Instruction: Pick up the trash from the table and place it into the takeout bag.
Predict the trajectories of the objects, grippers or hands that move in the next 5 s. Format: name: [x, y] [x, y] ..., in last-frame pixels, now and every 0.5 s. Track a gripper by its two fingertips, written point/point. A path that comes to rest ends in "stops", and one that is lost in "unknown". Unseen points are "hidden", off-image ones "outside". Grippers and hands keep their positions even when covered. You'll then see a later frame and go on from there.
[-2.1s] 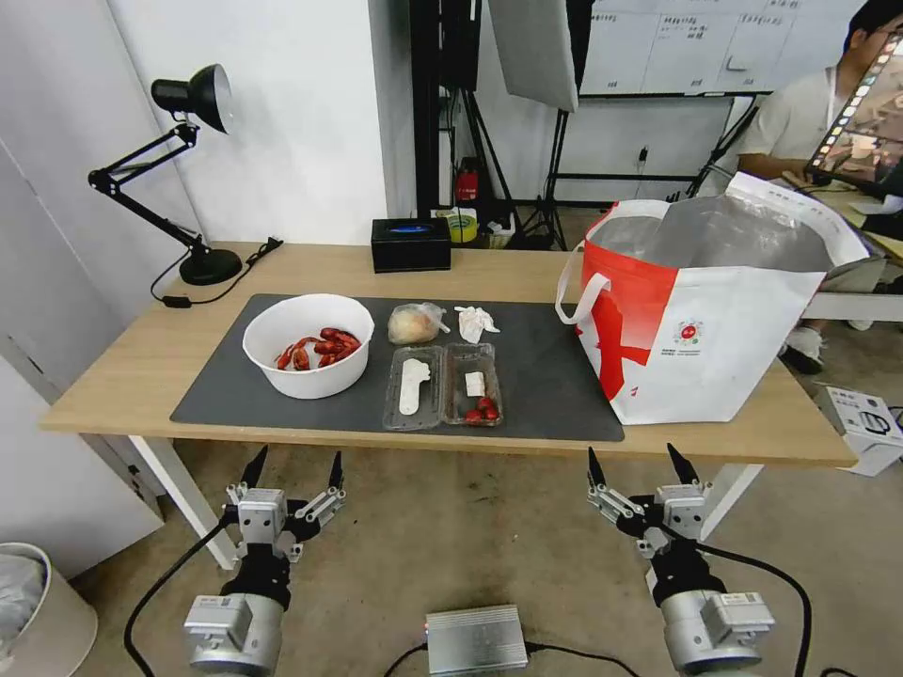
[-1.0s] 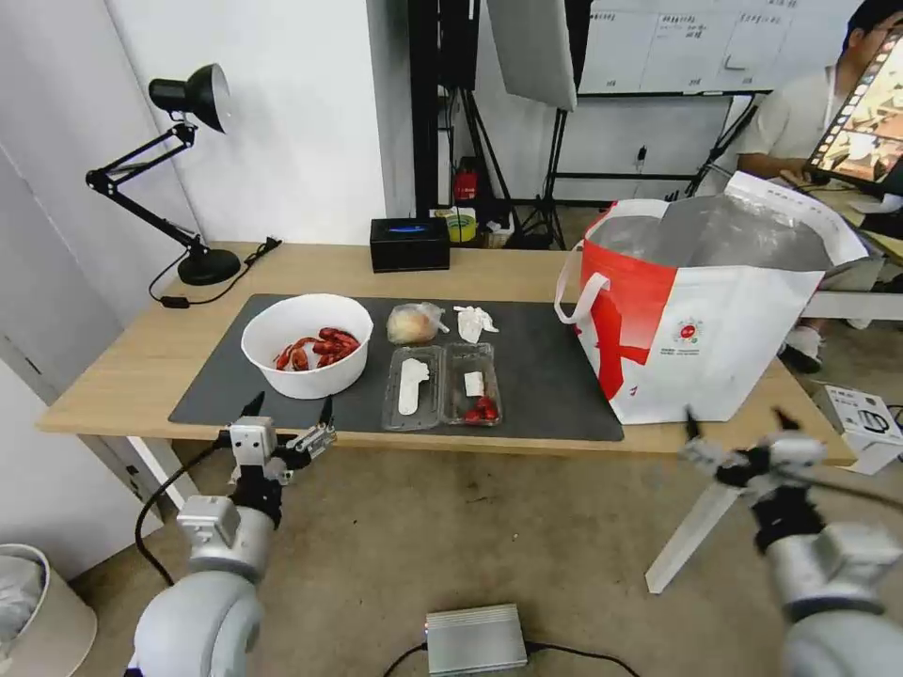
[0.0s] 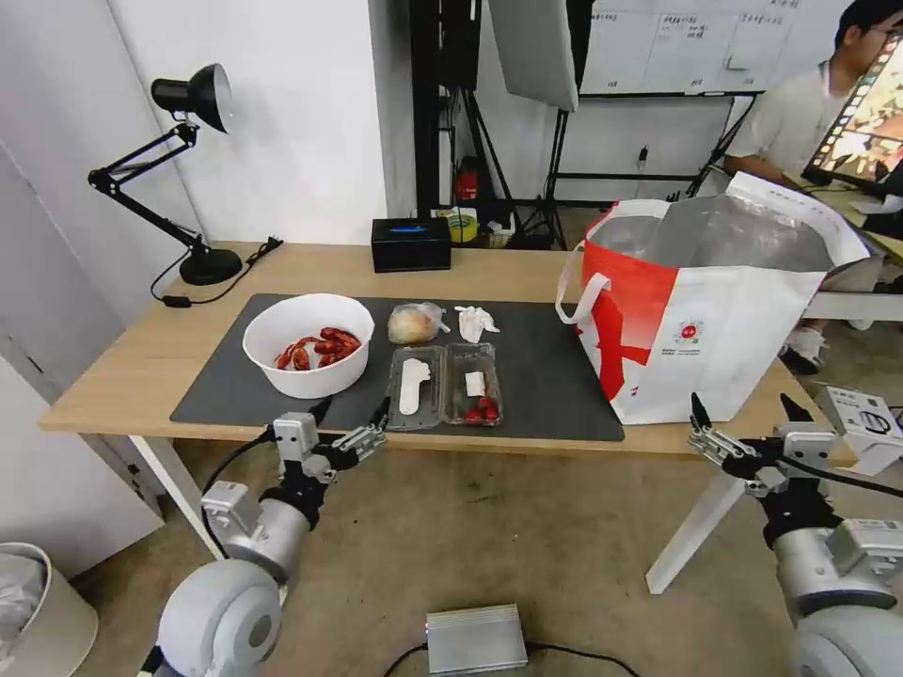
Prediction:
robot's left gripper: [326, 399]/[386, 400] [388, 428]/[439, 411] [407, 437]/[452, 407] [417, 436]/[458, 401] [421, 440]/[461, 405] [422, 435]/[461, 400] [417, 434]/[456, 399] [409, 428]/[449, 395] [408, 424]/[448, 394] [405, 410]/[448, 384] [413, 398]/[463, 386]
robot's right gripper: [783, 400]/[695, 398] [784, 401]/[695, 399] [792, 399]/[702, 398] [801, 400]/[710, 398] [801, 403]/[711, 400] [796, 406]/[708, 402] [795, 410]/[707, 405] [786, 413]/[701, 408] [781, 417]/[697, 412] [777, 420]/[694, 414] [770, 422]/[687, 416]

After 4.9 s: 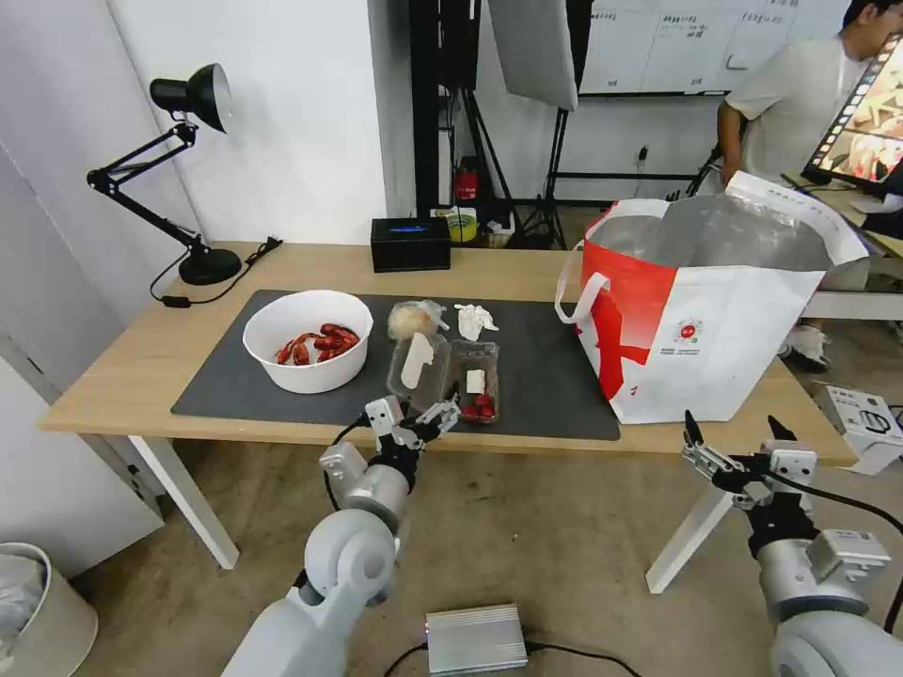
clear plastic clamshell container: [444, 378] [461, 374] stops
robot's left gripper: [410, 400]/[458, 383] [427, 384]/[481, 385] [443, 379]/[494, 399] [446, 375]/[465, 384] [462, 390]/[462, 390] stops
robot's right gripper: [771, 422]/[688, 416] [768, 424]/[686, 417] [758, 428]/[679, 420] [712, 410]/[641, 407] [661, 389]/[604, 380] [608, 389]/[570, 366] [555, 372]/[526, 342] [527, 382]/[495, 350] [511, 382]/[479, 349] [502, 383]/[470, 351] [494, 385]/[464, 356]

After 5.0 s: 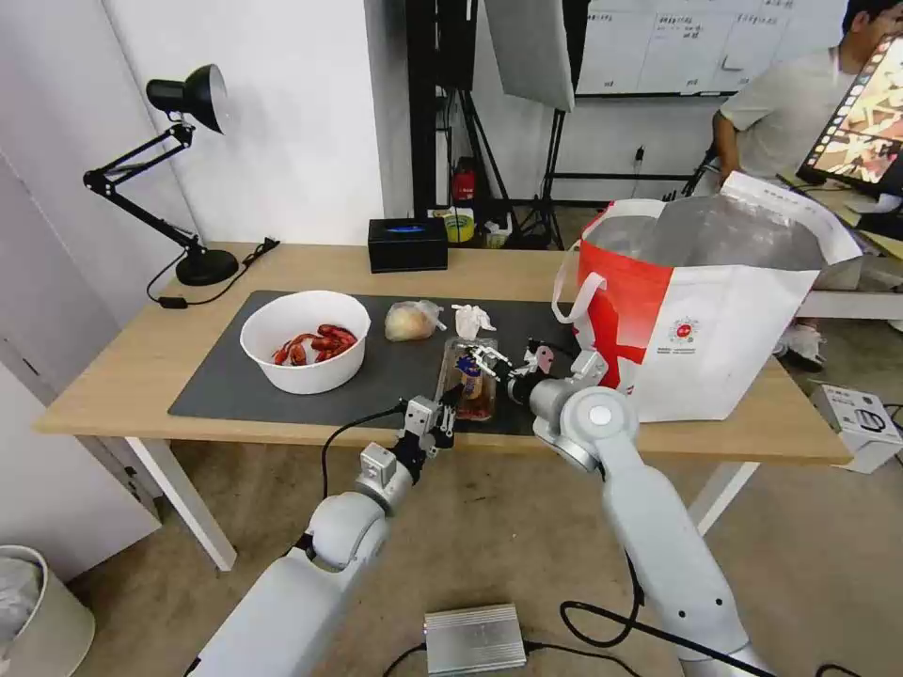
clear plastic clamshell container: [466, 379] [460, 379] [460, 378] [468, 370] [475, 362] [517, 333] [593, 279] [686, 208] [749, 171] [765, 185] [764, 199]
robot's left gripper: [463, 386]/[463, 386] [463, 382]/[465, 383] [437, 370]/[468, 381] [388, 362]/[442, 373] [363, 370]/[418, 378] [355, 376]/[410, 382] [373, 384]/[429, 392] [366, 388]/[422, 396] [367, 389]/[423, 396] [365, 391]/[421, 398] [373, 395]/[428, 403]
robot's right gripper: [494, 385]/[464, 356] [484, 385]/[471, 373] [476, 382]/[476, 382] [475, 371]/[474, 371] [486, 360]/[486, 360] [518, 332]/[518, 332] [614, 280]/[614, 280] [696, 215]/[695, 214] [814, 161]/[814, 160] [814, 179]/[814, 179] [796, 196]/[796, 195]

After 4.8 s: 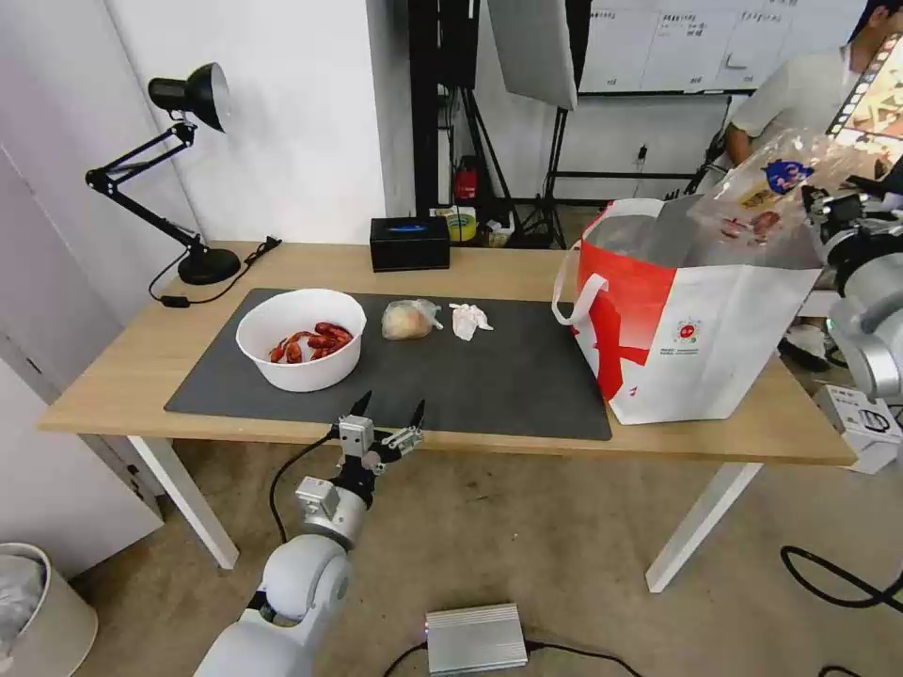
clear plastic clamshell container: [775, 193] [749, 207] [728, 226] [722, 233] hidden hidden hidden hidden hidden hidden hidden
robot's left gripper: [368, 394]/[423, 402] [375, 394]/[430, 402] [374, 394]/[429, 402] [379, 396]/[434, 404] [379, 396]/[434, 404] [372, 393]/[427, 400] [367, 394]/[422, 401] [354, 397]/[410, 402] [338, 400]/[395, 406] [313, 403]/[371, 407] [304, 409]/[364, 411]
robot's right gripper: [808, 189]/[808, 189] [782, 202]/[782, 202] [763, 217]/[763, 217] [761, 225]/[761, 224] [759, 248]/[757, 208] [783, 217]/[767, 157] [757, 197]/[710, 177] [712, 287]/[646, 287] [694, 349]/[627, 348] [674, 383]/[607, 381] [647, 404]/[582, 406]

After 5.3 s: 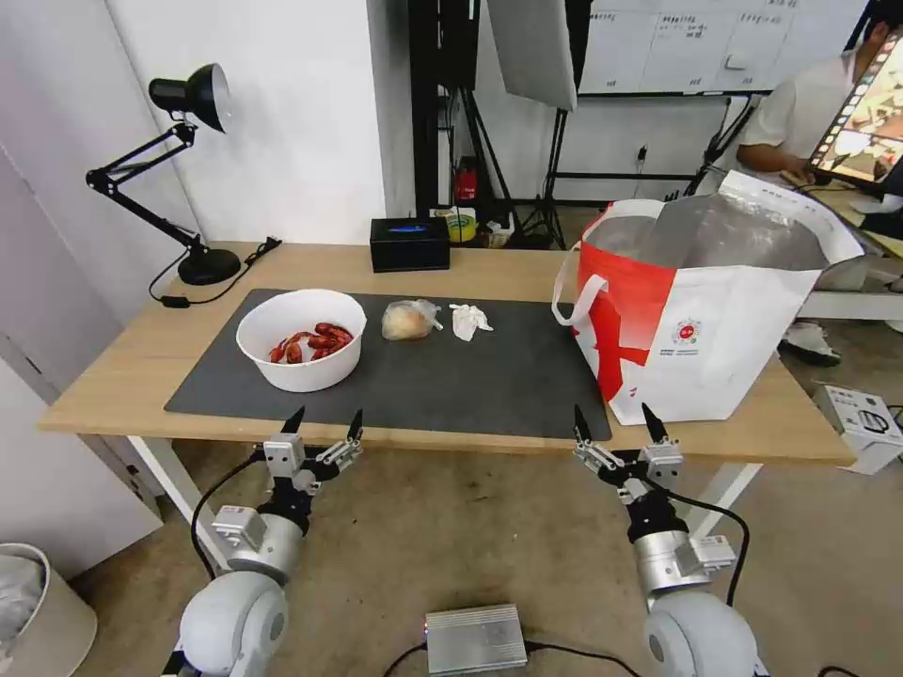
robot's right gripper: [640, 408]/[576, 410] [618, 400]/[556, 403] [580, 366]/[521, 373] [555, 323]/[500, 330] [528, 298]/[476, 304] [512, 264]/[463, 267] [494, 278]/[447, 277] [499, 293]/[452, 292] [493, 307]/[449, 306] [492, 316]/[449, 315] [478, 318]/[459, 318]

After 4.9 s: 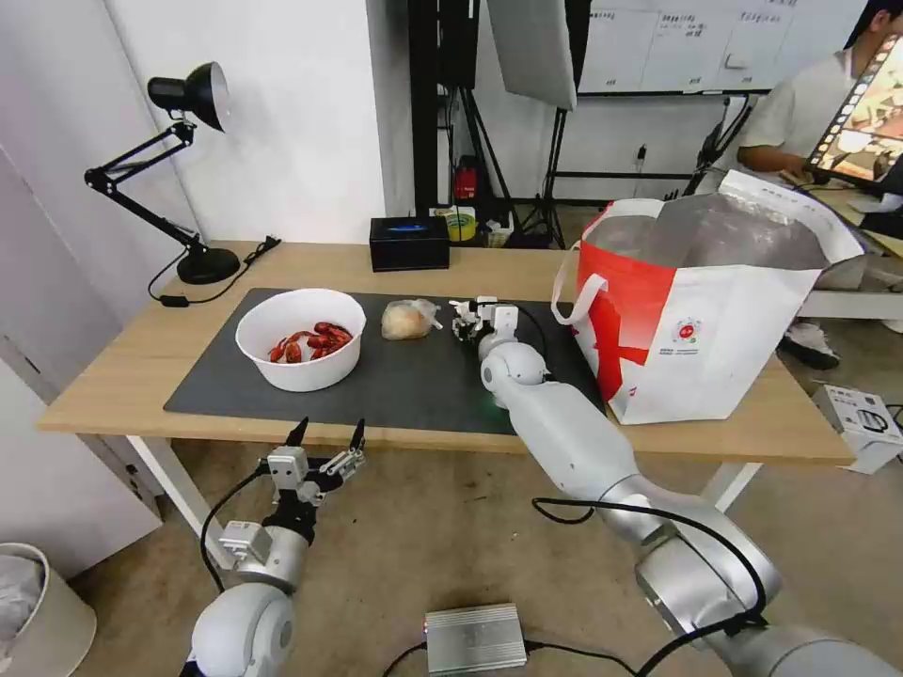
crumpled white tissue: [470, 320] [465, 315] [462, 308] [469, 314] [483, 328] [529, 296] [583, 251] [676, 193] [764, 153] [774, 159] [750, 186]
robot's right gripper: [481, 318]/[456, 317] [469, 321]/[469, 321] [467, 311]/[467, 311] [473, 315]/[473, 315] [490, 335]/[490, 336] [525, 347]/[525, 347] [563, 292]/[562, 292] [679, 208]/[679, 208] [790, 154]/[790, 154] [787, 174]/[787, 174] [761, 194]/[761, 194]

